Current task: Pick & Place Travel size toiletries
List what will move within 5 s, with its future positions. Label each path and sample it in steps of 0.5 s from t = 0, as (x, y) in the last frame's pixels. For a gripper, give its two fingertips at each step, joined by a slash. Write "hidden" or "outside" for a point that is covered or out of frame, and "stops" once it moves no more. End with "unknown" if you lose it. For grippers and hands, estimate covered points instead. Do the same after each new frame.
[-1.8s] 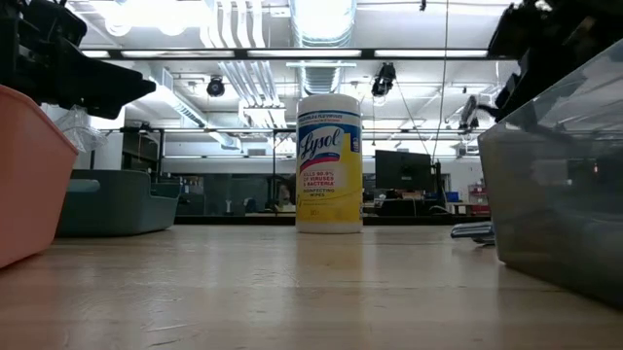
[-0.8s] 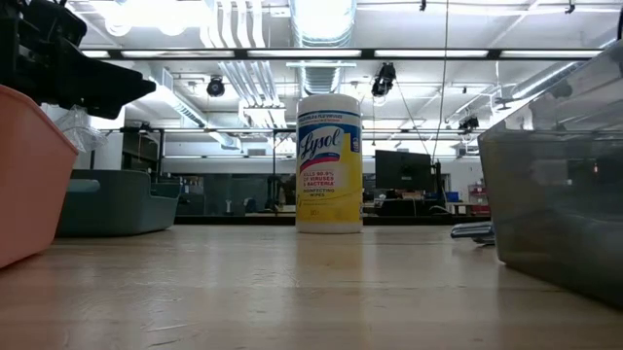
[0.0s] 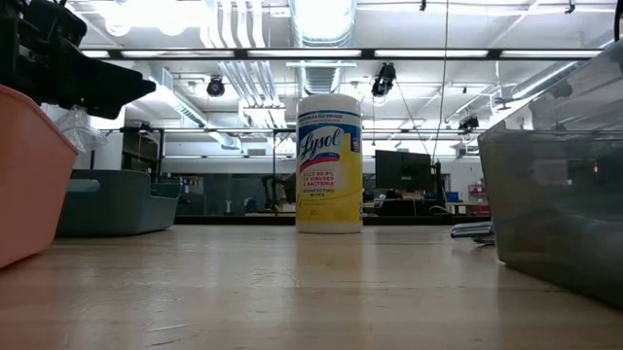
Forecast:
blue and silver toiletry pack: (481, 231) (481, 231) (481, 231) (481, 231) (481, 231) (481, 231) (482, 231) (485, 231) (482, 211) (458, 127) hidden
robot's right gripper: outside outside (547, 100)/(531, 113) (508, 153)/(494, 154) (497, 180)/(484, 182) (484, 193)/(469, 189) (492, 214)/(475, 212) (508, 234)/(490, 231) (504, 223)/(504, 223) (482, 135)/(481, 135) (500, 55)/(499, 56)

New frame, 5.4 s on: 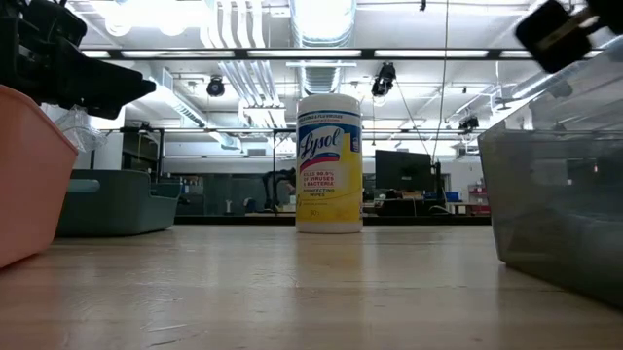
robot's right gripper: outside outside outside outside outside outside/(593, 113) outside/(587, 26) outside outside outside outside/(547, 6)

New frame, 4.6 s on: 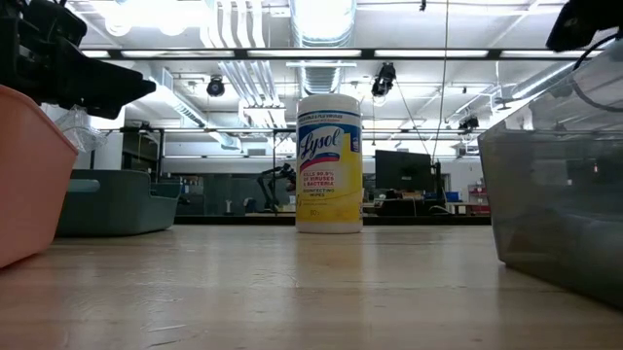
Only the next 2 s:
robot's right gripper: outside (557, 5)/(537, 12) (531, 62)/(514, 66) (529, 82)/(511, 86) (528, 84)/(511, 88)

